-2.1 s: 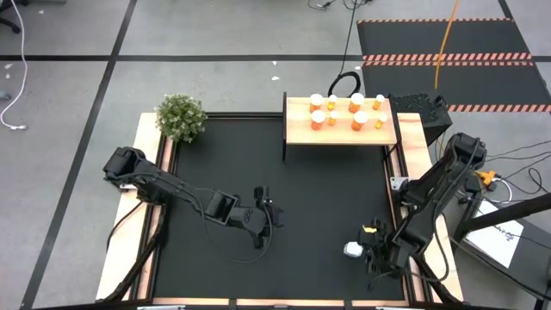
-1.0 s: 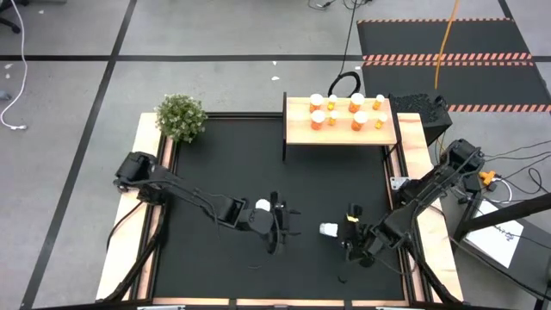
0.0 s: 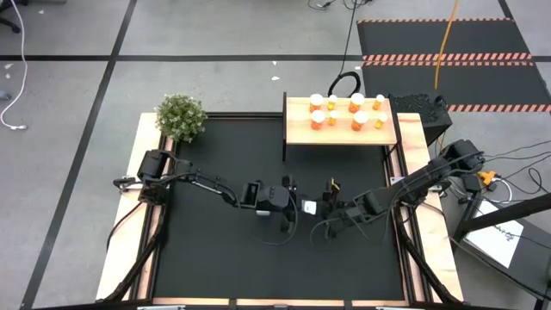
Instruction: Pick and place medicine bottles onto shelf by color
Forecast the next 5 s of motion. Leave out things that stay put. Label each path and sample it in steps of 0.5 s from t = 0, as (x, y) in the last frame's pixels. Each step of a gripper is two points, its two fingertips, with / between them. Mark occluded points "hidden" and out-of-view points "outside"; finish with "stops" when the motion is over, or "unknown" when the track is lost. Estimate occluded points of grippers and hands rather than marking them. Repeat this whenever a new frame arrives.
white medicine bottle: (310, 208) (310, 202) (311, 194) (315, 186) (319, 189) (321, 191) (320, 194) (319, 194) (317, 190) (316, 184) (316, 181)
left gripper: (306, 216)/(308, 197) (305, 211)/(308, 193) (305, 203)/(306, 185) (308, 195)/(309, 178) (312, 197)/(313, 180) (315, 198)/(316, 182) (306, 198)/(312, 178) (304, 200)/(310, 177) (305, 197)/(312, 175) (310, 192)/(316, 174) (312, 188)/(317, 174)
right gripper: (311, 214)/(313, 201) (310, 208)/(313, 196) (308, 200)/(312, 188) (312, 193)/(316, 181) (316, 197)/(320, 183) (316, 198)/(320, 185) (316, 201)/(320, 188) (315, 201)/(320, 189) (314, 199)/(318, 185) (312, 193)/(318, 180) (313, 191)/(321, 177)

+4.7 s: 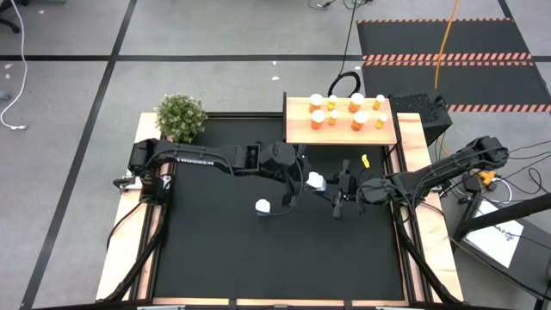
white medicine bottle: (316, 182) (316, 180) (303, 132) (290, 84) (292, 89) (295, 94) (294, 99) (294, 101) stops
left gripper: (312, 189)/(318, 174) (313, 188)/(317, 174) (301, 140)/(304, 126) (289, 92)/(292, 78) (292, 97)/(294, 84) (295, 102)/(297, 89) (294, 106)/(296, 94) (294, 107)/(296, 95) (296, 109)/(297, 96) (298, 112)/(298, 97) (299, 114)/(298, 99)
right gripper: (312, 190)/(319, 178) (314, 191)/(323, 177) (319, 192)/(327, 173) (325, 194)/(331, 170) (321, 189)/(327, 166) (318, 184)/(323, 163) stops

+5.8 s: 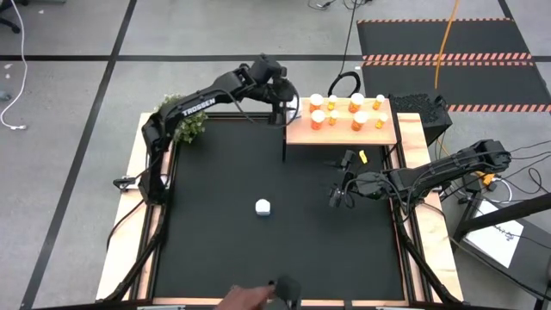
left gripper: (301, 117)/(298, 103) (286, 151)/(284, 137) (276, 174)/(275, 159) (285, 152)/(283, 139) (295, 130)/(291, 118) (300, 116)/(296, 105) (300, 116)/(296, 106) (299, 116)/(295, 107) (294, 119)/(292, 112) (287, 133)/(286, 126) (268, 184)/(267, 172)
right gripper: (319, 184)/(324, 163) (318, 193)/(322, 173) (318, 200)/(321, 181) (318, 195)/(322, 176) (318, 191)/(323, 172) (318, 188)/(324, 168) (317, 186)/(324, 167) (317, 185)/(324, 166) (317, 185)/(324, 166) (317, 186)/(323, 167) (317, 190)/(320, 171)

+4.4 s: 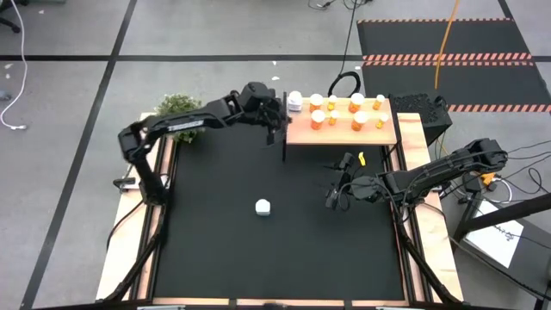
white medicine bottle: (263, 208) (263, 208) (263, 208) (263, 208) (263, 207) (263, 205) (267, 202) (277, 168) (287, 139) (295, 114) (296, 118)
left gripper: (291, 121)/(290, 115) (269, 179)/(269, 167) (262, 203)/(262, 190) (262, 212)/(263, 196) (266, 215)/(266, 197) (267, 211)/(267, 198) (273, 209)/(273, 197) (281, 175)/(281, 163) (290, 146)/(290, 134) (298, 121)/(298, 108) (298, 125)/(298, 113)
right gripper: (317, 185)/(324, 166) (317, 188)/(320, 169) (318, 200)/(319, 180) (318, 210)/(318, 191) (319, 215)/(318, 197) (319, 215)/(318, 197) (319, 215)/(319, 197) (318, 213)/(319, 194) (317, 205)/(319, 186) (315, 195)/(319, 176) (314, 193)/(319, 174)

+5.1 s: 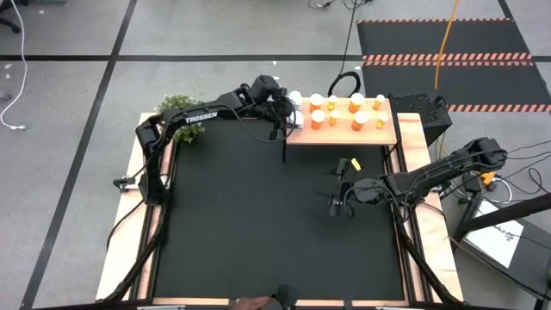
left gripper: (298, 127)/(298, 115) (296, 125)/(296, 113) (296, 127)/(296, 114) (297, 127)/(297, 112) (283, 133)/(283, 118) (267, 140)/(267, 125) (251, 150)/(250, 136) (237, 165)/(236, 153) (237, 171)/(236, 161) (233, 171)/(233, 169) (225, 172)/(225, 170)
right gripper: (314, 193)/(319, 173) (314, 193)/(319, 173) (314, 193)/(319, 173) (314, 193)/(319, 173) (321, 188)/(324, 174) (328, 182)/(330, 174) (333, 180)/(334, 177) (333, 187)/(333, 185) (335, 191)/(335, 189) (341, 191)/(341, 190) (346, 189)/(346, 188)

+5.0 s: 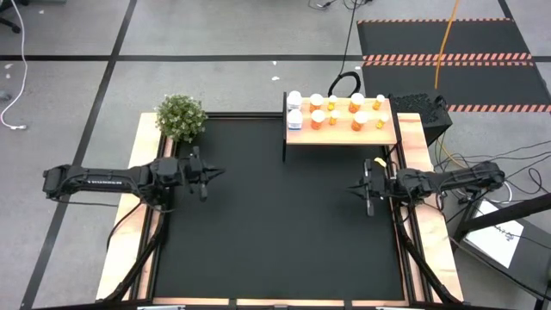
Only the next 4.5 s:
left gripper: (226, 171)/(226, 170) (222, 175)/(222, 173) (223, 176)/(223, 174) (223, 178)/(223, 176) (221, 182)/(221, 180) (219, 183)/(219, 181) stops

